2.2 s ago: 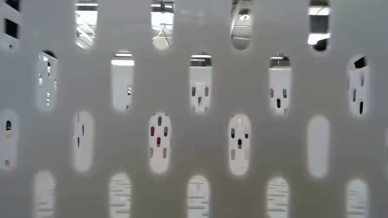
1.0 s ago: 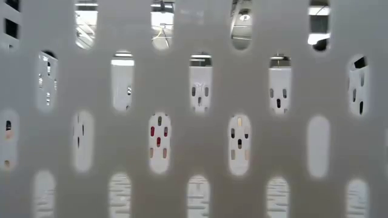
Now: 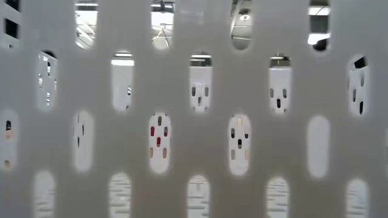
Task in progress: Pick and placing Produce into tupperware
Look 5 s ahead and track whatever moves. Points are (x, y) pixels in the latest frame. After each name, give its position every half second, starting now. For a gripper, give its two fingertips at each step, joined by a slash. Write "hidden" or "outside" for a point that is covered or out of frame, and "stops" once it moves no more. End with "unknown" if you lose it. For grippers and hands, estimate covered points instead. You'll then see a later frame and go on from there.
right gripper: outside outside outside outside outside outside outside (297, 36)/(339, 36) (297, 76)/(336, 76) (293, 95)/(332, 95) (288, 115)/(328, 115)

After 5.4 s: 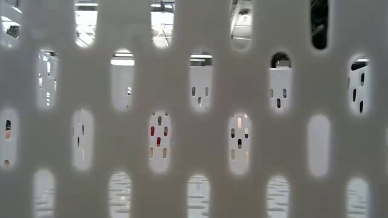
plush strawberry: hidden hidden hidden hidden (258, 3) hidden hidden (273, 16) (207, 97) (172, 145) (172, 144)
right gripper: (285, 130)/(324, 130) (289, 139)/(320, 139) (290, 131)/(317, 131) (276, 78)/(305, 78) (244, 5)/(279, 4) (249, 13)/(295, 9) (255, 21)/(310, 13) (245, 42)/(295, 28) (241, 48)/(295, 35) (245, 32)/(300, 22) outside

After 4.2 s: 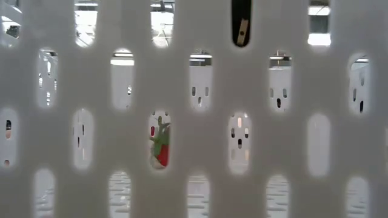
left gripper: outside outside outside outside (176, 101)/(215, 101) (176, 108)/(215, 108) (176, 111)/(215, 111) (176, 112)/(215, 112) (176, 124)/(218, 124) (176, 130)/(218, 130) (182, 139)/(215, 139)
right gripper: (240, 48)/(300, 36) (249, 21)/(300, 12) outside outside outside outside outside outside outside outside outside

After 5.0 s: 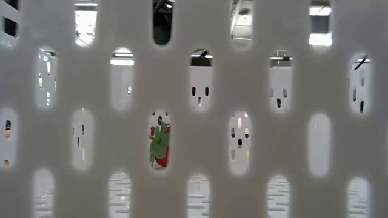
pink plush peach: hidden hidden hidden hidden hidden hidden hidden (173, 160) (166, 176) (162, 178) (160, 177)
left gripper: (182, 139)/(215, 139) (184, 130)/(213, 130) (176, 110)/(204, 108) (153, 73)/(182, 69) (130, 37)/(160, 29) (105, 22)/(142, 17) (90, 39)/(138, 35) (89, 47)/(152, 38) (108, 45)/(165, 45) (119, 24)/(167, 26) outside
right gripper: outside outside outside outside outside outside outside outside outside (297, 30)/(339, 30) (299, 47)/(341, 47)

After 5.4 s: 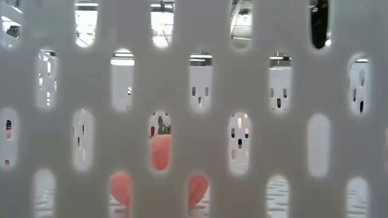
plush strawberry: (172, 144) (172, 144) (172, 144) (172, 144) (172, 144) (172, 144) (175, 144) (185, 143) (177, 143) stops
pink plush peach: (158, 176) (158, 176) (158, 176) (158, 176) (158, 176) (158, 176) (163, 176) (184, 176) (175, 176) stops
red plush apple: hidden hidden hidden hidden hidden hidden hidden (354, 137) (347, 126) (312, 69) (277, 13)
white perforated basket: (197, 121) (197, 121) (197, 121) (197, 121) (197, 121) (197, 121) (196, 121) (193, 121) (189, 121) stops
right gripper: (300, 64)/(343, 64) (306, 76)/(349, 76) (306, 79)/(352, 79) (318, 91)/(364, 91) (318, 104)/(366, 103) (318, 117)/(368, 115) (321, 130)/(371, 127) (331, 142)/(375, 139) (326, 131)/(365, 128) (291, 73)/(333, 71) (256, 15)/(300, 14)

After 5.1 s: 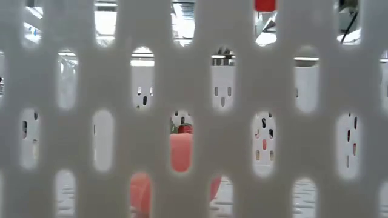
plush strawberry: (177, 143) (177, 143) (177, 143) (104, 150) (85, 153) stops
red plush apple: (270, 1) hidden (258, 3) (246, 100) (262, 128) (284, 130) (305, 131) (321, 132) stops
right gripper: (249, 3)/(294, 3) outside (233, 21)/(270, 36) (226, 33)/(275, 46) (224, 29)/(271, 39) (230, 39)/(275, 46) (237, 55)/(282, 57) (242, 66)/(288, 66) (242, 60)/(288, 60) (242, 55)/(288, 55) (242, 51)/(288, 51)

